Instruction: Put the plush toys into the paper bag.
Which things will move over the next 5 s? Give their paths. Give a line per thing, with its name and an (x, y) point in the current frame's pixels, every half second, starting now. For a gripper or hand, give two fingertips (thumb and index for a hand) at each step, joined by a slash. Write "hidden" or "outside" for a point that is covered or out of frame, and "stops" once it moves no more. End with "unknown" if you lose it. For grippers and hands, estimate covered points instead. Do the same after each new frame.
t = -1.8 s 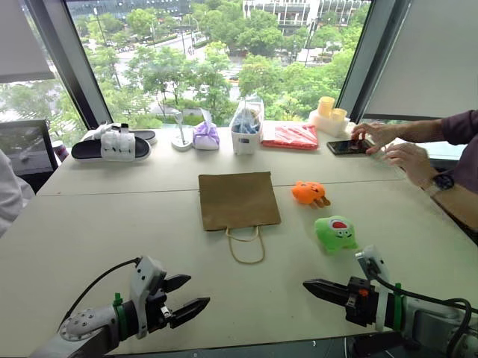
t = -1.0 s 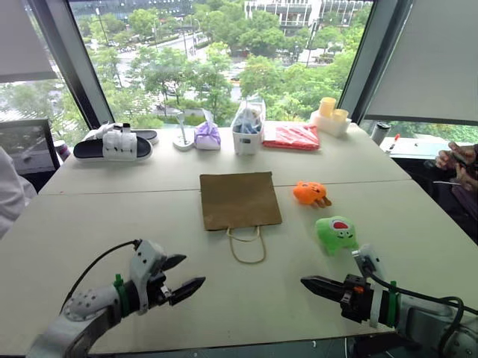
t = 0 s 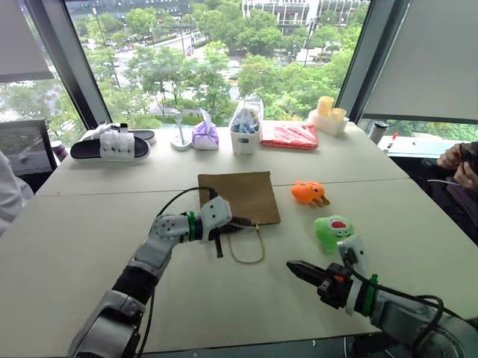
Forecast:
green plush toy: (334, 233) (334, 233) (334, 233) (334, 233) (334, 233) (334, 233) (334, 233) (325, 233) (327, 217) (291, 212) (256, 209)
left gripper: (251, 221)/(251, 225) (256, 201)/(256, 204) (260, 181)/(260, 184) (265, 162)/(265, 165) (269, 153)/(269, 156) (266, 149)/(266, 152) (259, 155)/(259, 158) (268, 161)/(268, 164) (264, 148)/(264, 151) (267, 145)/(267, 148) (269, 141)/(269, 144)
right gripper: (286, 264)/(288, 262) (264, 245)/(266, 243) (242, 225)/(244, 223) (233, 218)/(235, 216) (235, 221)/(237, 218) (246, 223)/(249, 221) (284, 223)/(300, 217) (323, 230)/(340, 223) (327, 214)/(335, 209) (293, 209)/(297, 205) (255, 204)/(259, 200)
hand on the left: (451, 151)/(438, 162) (449, 150)/(435, 159) (446, 148)/(432, 157) (444, 147)/(430, 156) (444, 147)/(429, 156) (444, 148)/(429, 157) (447, 148)/(432, 157) (446, 147)/(432, 156) (449, 147)/(436, 156) stops

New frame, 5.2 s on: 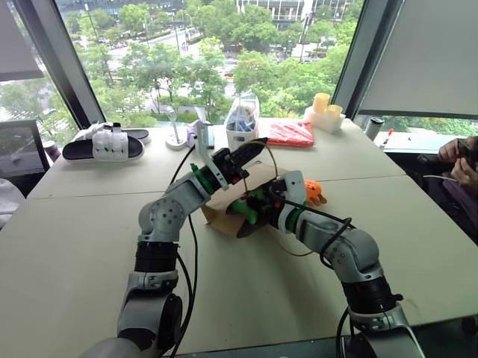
green plush toy: (248, 206) (246, 203) (244, 200) (242, 197) (242, 196) (242, 196) (243, 198) (246, 198) stops
orange plush toy: (308, 192) (308, 192) (308, 192) (307, 194) (307, 200) (308, 205) (275, 202) (268, 199) (274, 195) stops
left gripper: (267, 137)/(267, 140) (264, 135)/(264, 138) (260, 133)/(261, 136) (255, 131)/(256, 134) (255, 130)/(256, 133) (255, 129)/(256, 132) (260, 128)/(261, 131) (258, 127)/(258, 130) stops
right gripper: (246, 200)/(249, 195) (267, 196)/(273, 190) (288, 192)/(297, 185) (298, 188)/(304, 185) (301, 191)/(306, 187) (305, 193)/(309, 190) (270, 193)/(274, 189) (282, 199)/(292, 194) (318, 208)/(339, 201) (318, 236)/(325, 233) (311, 235)/(314, 234)
hand on the right: (462, 158)/(451, 172) (463, 158)/(452, 173) (464, 159)/(453, 173) (461, 158)/(451, 172) (460, 158)/(450, 172) (459, 159)/(450, 173) (459, 159)/(450, 173) (464, 161)/(454, 175) stops

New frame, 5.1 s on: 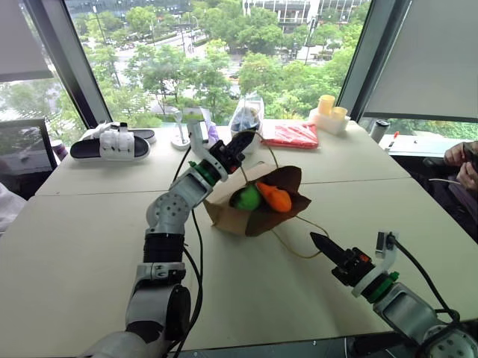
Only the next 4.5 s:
brown paper bag: (255, 200) (272, 204) (271, 213) (270, 216) (270, 219) (272, 220) (273, 217) (293, 201) (293, 208) (294, 216)
orange plush toy: (275, 198) (284, 195) hidden hidden (277, 213) hidden hidden hidden hidden hidden
black smartphone: (471, 154) (471, 154) (470, 154) (467, 154) (467, 154) (467, 154) (467, 153) (463, 152) stops
left gripper: (255, 127)/(256, 130) (251, 116)/(252, 119) (237, 143)/(238, 146) (222, 167)/(223, 169) (211, 194)/(223, 199) (227, 216)/(240, 233) (238, 206)/(250, 216) (261, 186)/(264, 188) (245, 183)/(252, 191) (229, 180)/(241, 195)
right gripper: (310, 233)/(312, 232) (335, 152)/(338, 149) (316, 183)/(320, 180) (301, 220)/(305, 216) (271, 244)/(274, 240) (256, 238)/(259, 235) (257, 246)/(260, 243) (270, 255)/(273, 252) (281, 258)/(284, 255) (292, 261)/(296, 258)
hand on the left: (456, 151)/(445, 159) (456, 151)/(444, 157) (454, 150)/(443, 157) (451, 149)/(439, 157) (451, 148)/(438, 157) (451, 148)/(438, 157) (451, 148)/(439, 157) (447, 147)/(435, 155) stops
hand on the right: (467, 163)/(457, 177) (468, 163)/(459, 177) (466, 162)/(456, 176) (462, 161)/(452, 175) (461, 162)/(452, 175) (461, 161)/(451, 175) (461, 160)/(452, 175) (458, 159)/(448, 173) stops

